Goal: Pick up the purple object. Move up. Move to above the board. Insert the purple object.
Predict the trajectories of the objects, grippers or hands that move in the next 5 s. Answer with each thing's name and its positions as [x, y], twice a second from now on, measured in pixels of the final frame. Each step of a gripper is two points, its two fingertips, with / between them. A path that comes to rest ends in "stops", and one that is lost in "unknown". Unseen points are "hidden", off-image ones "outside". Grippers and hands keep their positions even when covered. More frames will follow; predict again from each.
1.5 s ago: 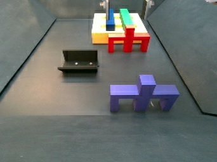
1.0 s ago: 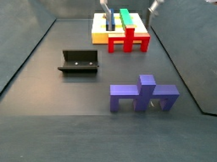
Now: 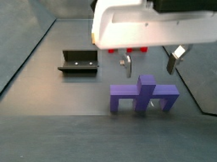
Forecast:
purple three-legged block: [144, 93] [144, 93] [144, 93] [144, 93] [144, 93] [147, 93] [152, 92] [153, 92] [153, 92] [157, 74] [157, 33]
gripper: [128, 74]/[167, 71] [129, 80]/[167, 78] [129, 85]/[166, 83] [130, 88]/[165, 86] [129, 88]/[165, 85] [139, 86]/[155, 85] [143, 86]/[159, 85] [143, 86]/[160, 85] [142, 84]/[159, 83] [149, 60]/[169, 59] outside

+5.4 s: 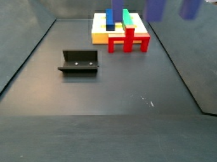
purple three-legged block: [156, 0] hidden hidden hidden hidden hidden [116, 0] stops

